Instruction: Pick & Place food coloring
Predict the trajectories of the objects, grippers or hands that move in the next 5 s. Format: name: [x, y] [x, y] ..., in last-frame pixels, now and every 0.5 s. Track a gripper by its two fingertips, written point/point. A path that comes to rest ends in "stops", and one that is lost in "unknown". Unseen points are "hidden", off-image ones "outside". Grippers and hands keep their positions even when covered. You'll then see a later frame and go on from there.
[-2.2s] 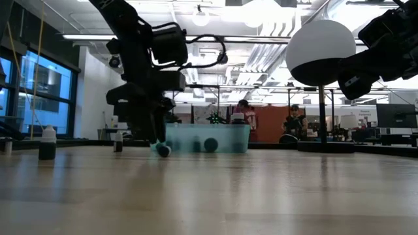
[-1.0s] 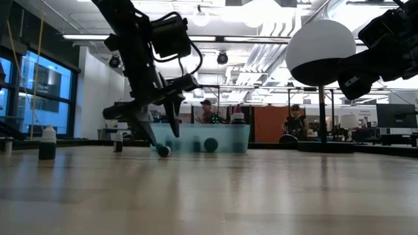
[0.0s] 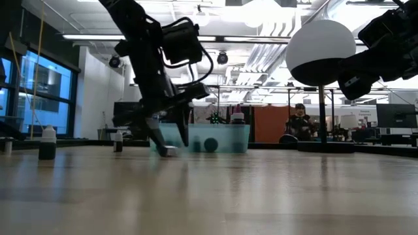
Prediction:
dark food coloring bottle with white cap: [170, 151] [171, 151] [170, 151] [169, 151] [168, 151] [168, 151] [167, 151] [167, 151] [167, 144] [168, 117] [177, 85]
robot's left gripper: [167, 149]/[186, 142] [164, 156]/[179, 152] [165, 153]/[180, 150] [158, 154]/[173, 150] [157, 154]/[172, 151] [157, 154]/[172, 151] [160, 154]/[167, 152] [161, 154]/[167, 152] [163, 143]/[166, 141] [159, 114]/[162, 113] [173, 85]/[176, 83]

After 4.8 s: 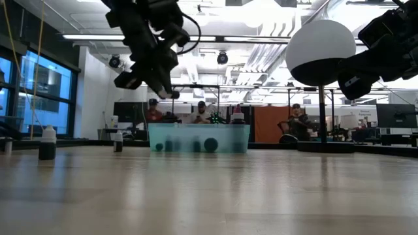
dark food coloring bottle with white cap: [169, 95] [185, 75] [183, 81] [176, 91] [174, 110] [175, 125] [176, 127] [176, 127] [176, 137] [176, 141] [176, 142]
robot's left gripper: [165, 93]/[168, 91] [188, 67]/[190, 64] [185, 82]/[187, 80] [179, 90]/[180, 88] [177, 106]/[178, 105] [178, 122]/[180, 121] [178, 126]/[180, 124] [178, 127]/[181, 125] [179, 127]/[182, 124] [190, 99]/[192, 94] [171, 20]/[168, 13]

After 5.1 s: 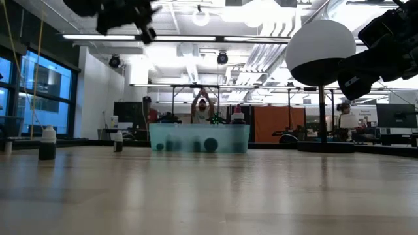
robot's left gripper: [163, 7]/[160, 0] [124, 24]/[124, 20] [101, 69]/[99, 66] [104, 103]/[100, 101] [124, 108]/[118, 106] [118, 129]/[109, 128] [126, 130]/[118, 129] [126, 139]/[118, 139] [126, 139]/[118, 139] [124, 139]/[119, 139] [121, 140]/[118, 140]

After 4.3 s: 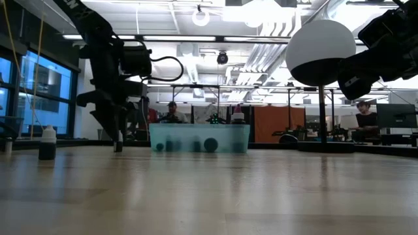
small food coloring bottle with white cap: [118, 142] [119, 141] [120, 141] [124, 136] [157, 105] [174, 112] [177, 123] [176, 133] [176, 139] stops
robot's left gripper: [125, 139]/[119, 139] [121, 140]/[117, 140] [123, 139]/[120, 139] [124, 137]/[121, 137] [158, 102]/[157, 102] [177, 109]/[177, 109] [172, 131]/[172, 131] [175, 137]/[176, 137] [175, 137]/[176, 138] [175, 138]/[175, 138] [182, 123]/[183, 123]

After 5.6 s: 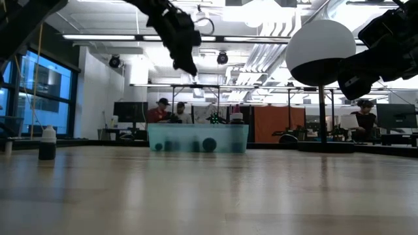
dark food coloring bottle with white cap: [48, 143] [48, 143] [48, 143] [48, 143] [48, 143] [48, 143] [49, 142] [8, 153] stops
robot's left gripper: [195, 76]/[196, 73] [189, 47]/[188, 42] [163, 8]/outside [107, 23]/[104, 14] [54, 88]/[47, 80] [51, 105]/[37, 100] [59, 122]/[46, 120] [54, 125]/[41, 123] [33, 129]/[23, 127] [11, 130]/outside [2, 135]/outside

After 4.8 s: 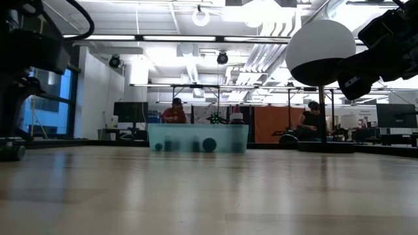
dark food coloring bottle with white cap: [8, 153] [8, 153] [8, 153] [8, 153] [11, 153] [47, 121] [93, 80] [153, 51] [180, 70] [180, 93] [174, 111]
robot's left gripper: [6, 131]/outside [1, 140]/outside outside outside outside outside [83, 80]/[83, 78] [149, 52]/[150, 49] [173, 67]/[175, 65] [190, 90]/[192, 89] [174, 108]/[177, 107]

